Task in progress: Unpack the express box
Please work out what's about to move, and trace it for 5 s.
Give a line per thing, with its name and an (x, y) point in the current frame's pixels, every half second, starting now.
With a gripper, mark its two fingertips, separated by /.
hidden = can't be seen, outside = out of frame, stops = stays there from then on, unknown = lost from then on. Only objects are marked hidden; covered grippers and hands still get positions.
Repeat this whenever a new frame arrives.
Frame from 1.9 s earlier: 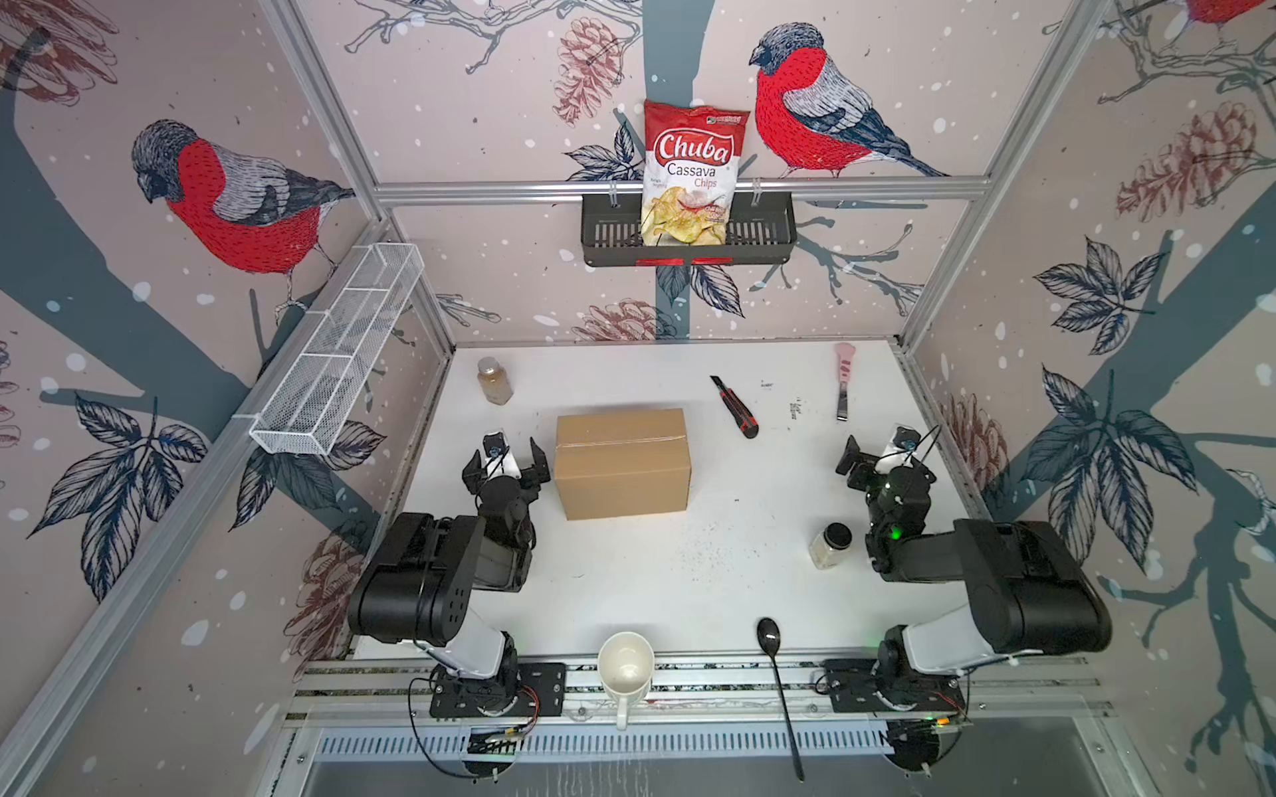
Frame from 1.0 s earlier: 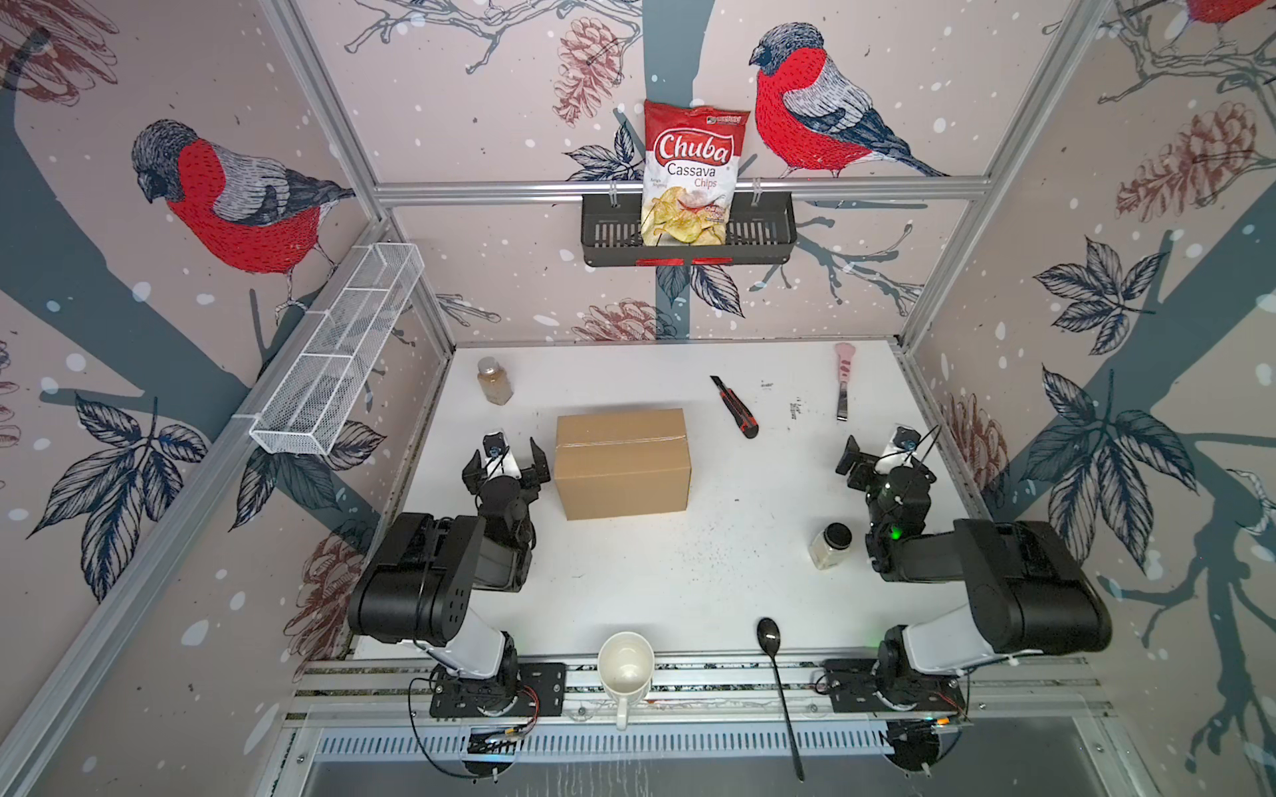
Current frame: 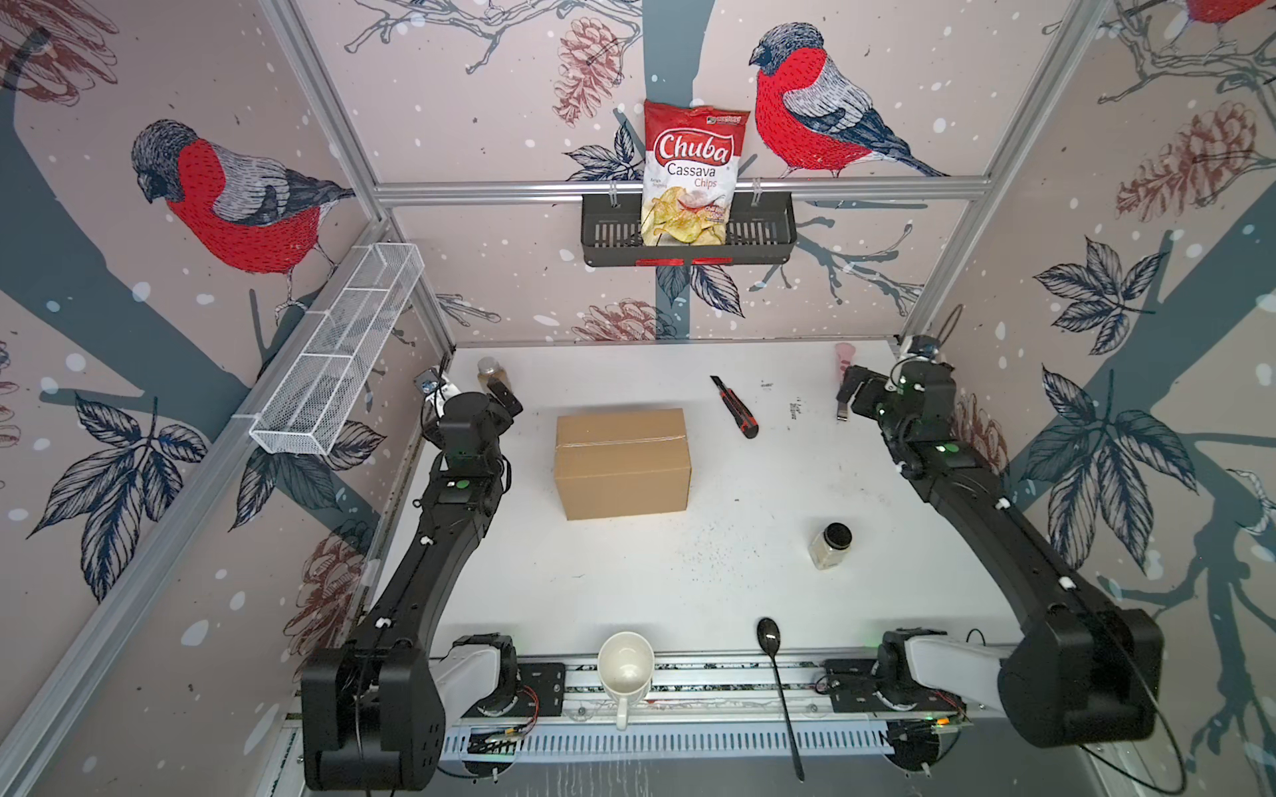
brown cardboard box: (622, 462) (622, 462) (622, 462) (622, 462) (622, 462) (622, 458) (622, 458) (622, 456) (625, 452) (640, 452) (649, 463)
robot's left gripper: (448, 410)/(494, 380) (527, 453)/(551, 439) (567, 499)/(568, 498) (569, 515)/(570, 515) (559, 505)/(559, 504) (563, 495)/(564, 495) (560, 481)/(560, 480) (564, 479)/(565, 478) (582, 471)/(582, 470) (611, 479)/(611, 479) (615, 504)/(616, 503)
robot's right gripper: (848, 370)/(900, 388) (790, 372)/(797, 373) (727, 372)/(728, 373) (684, 382)/(684, 382) (671, 395)/(673, 395) (684, 427)/(685, 427) (697, 441)/(698, 440) (691, 399)/(693, 398) (680, 433)/(681, 432) (687, 463)/(689, 462) (708, 478)/(713, 476)

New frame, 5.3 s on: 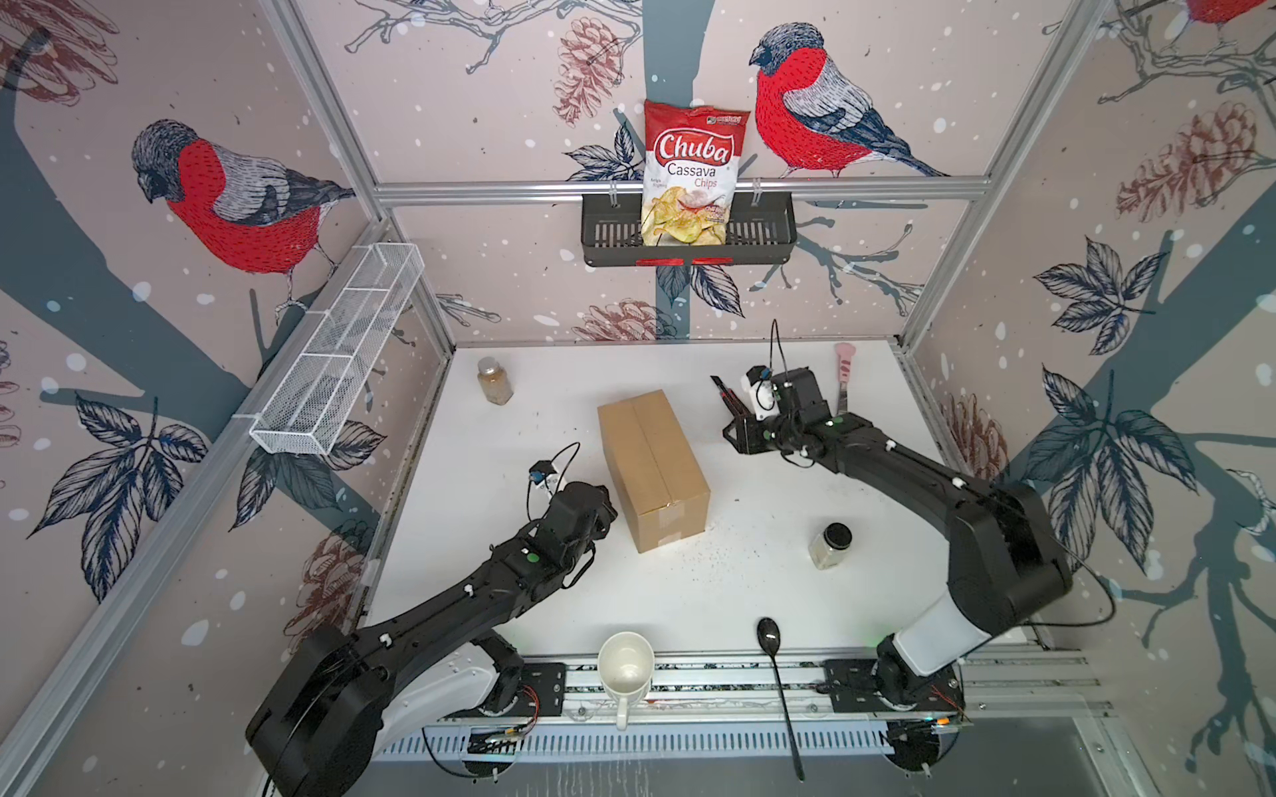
robot's left gripper: (595, 496)/(604, 488) (559, 458)/(599, 434) (553, 451)/(596, 429) (561, 443)/(603, 423) (592, 413)/(636, 399) (658, 396)/(696, 385) (714, 378)/(747, 369) (721, 387)/(747, 379) (732, 383)/(750, 376) (737, 382)/(746, 378) (742, 379)/(748, 376)
robot's right gripper: (724, 433)/(742, 430) (730, 404)/(756, 399) (728, 419)/(753, 413) (730, 420)/(748, 415) (742, 426)/(754, 423) (750, 418)/(764, 415) (744, 406)/(759, 402) stops

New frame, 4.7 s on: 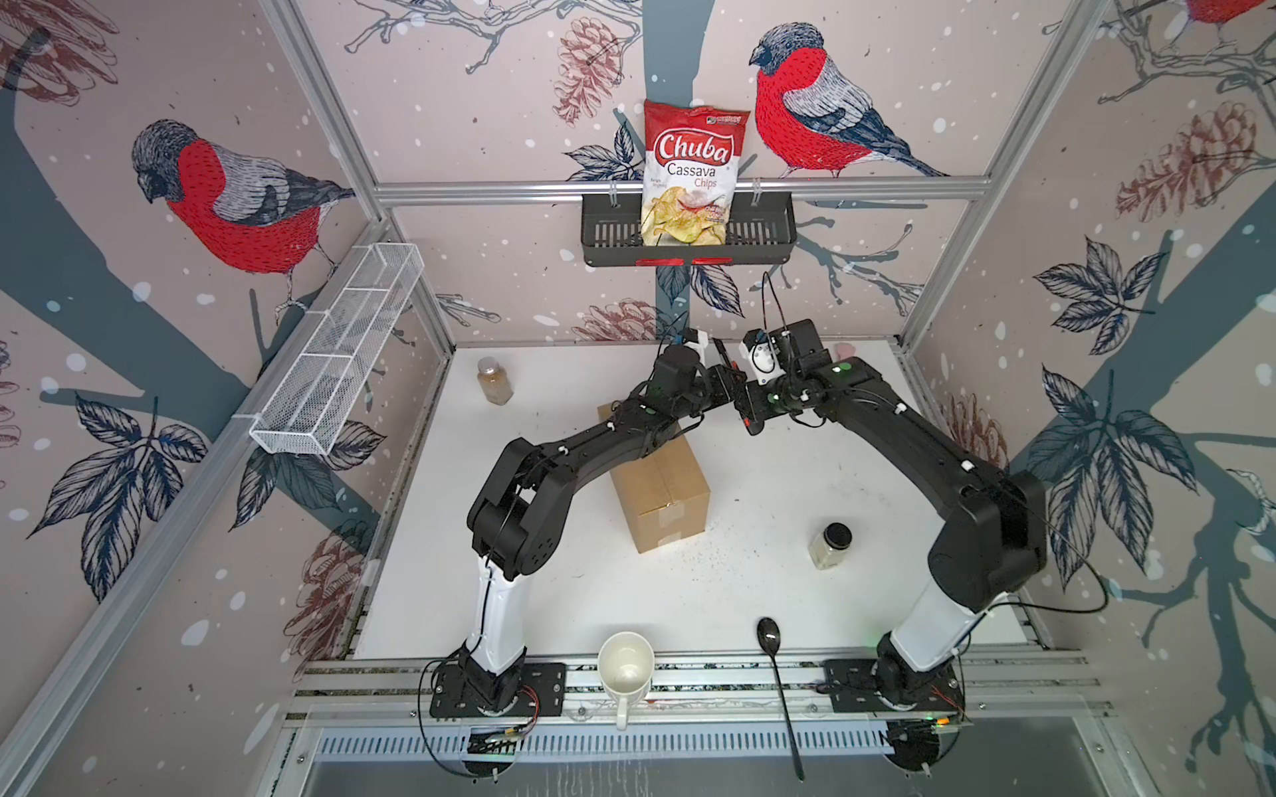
red and black utility knife: (740, 391) (740, 391) (736, 377) (731, 357) (733, 343) stops
robot's left gripper: (740, 379)/(747, 376) (742, 379)/(747, 376) (734, 363)/(739, 361) (722, 337)/(725, 335) (729, 324)/(730, 321) stops
robot's right gripper: (736, 405)/(750, 401) (736, 407)/(751, 403) (745, 397)/(768, 393) (756, 382)/(772, 386) (737, 355)/(744, 359) (730, 355)/(735, 358) (730, 354)/(734, 356) (728, 352)/(732, 354) (726, 350)/(729, 351) stops

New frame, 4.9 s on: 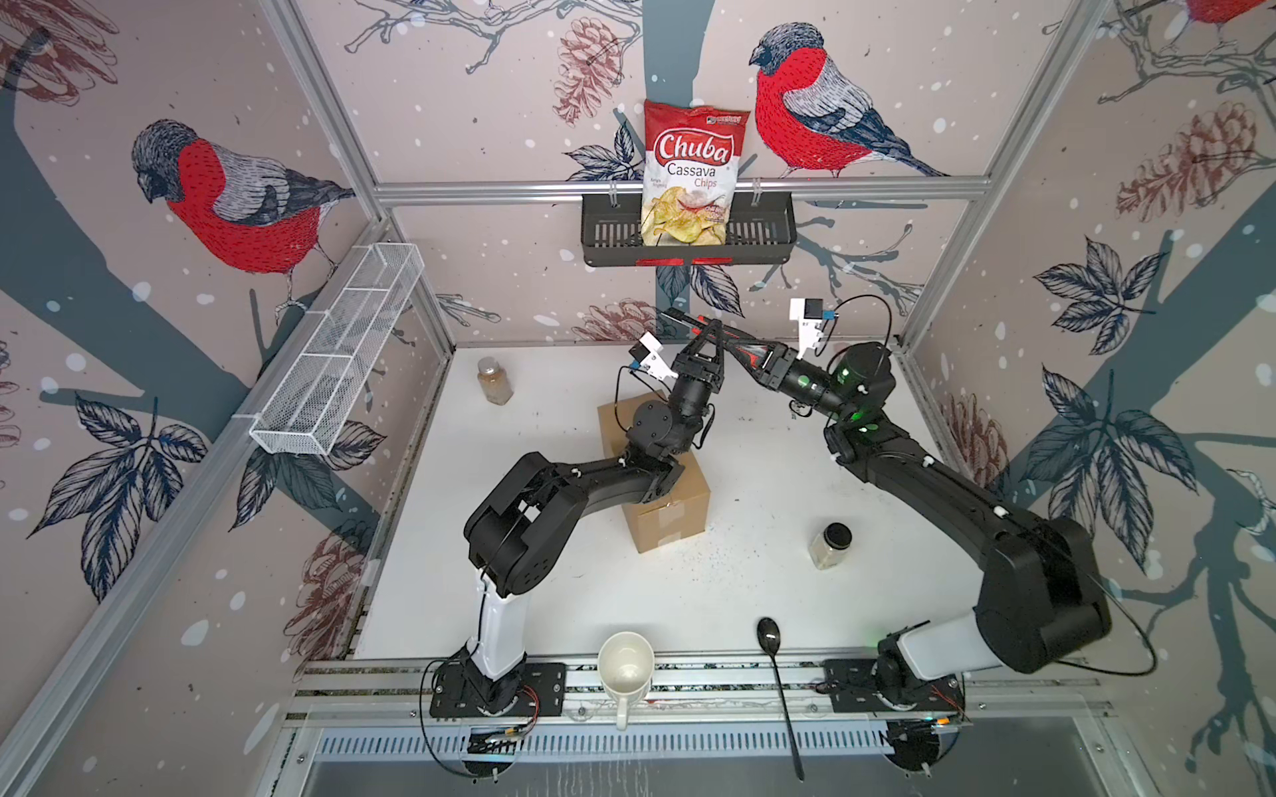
red and black utility knife: (726, 341) (728, 343) (732, 343) (739, 342) (746, 347) (740, 361) (720, 371) (701, 383) (687, 388) (675, 394) (665, 399)
robot's left gripper: (724, 327)/(723, 324) (729, 330)/(728, 326) (745, 354)/(747, 345) (728, 379)/(739, 368) (687, 391)/(719, 379) (598, 410)/(637, 393) (584, 434)/(622, 418) (598, 443)/(630, 426) (602, 444)/(632, 428) stops
robot's right gripper: (727, 343)/(728, 343) (729, 343)/(730, 344) (729, 349)/(731, 350) (740, 345)/(743, 345) (752, 346)/(756, 346) (740, 363)/(745, 362) (720, 374)/(725, 372) (698, 387)/(704, 385) (684, 390)/(690, 387) (674, 400)/(680, 397) (664, 405)/(670, 403)

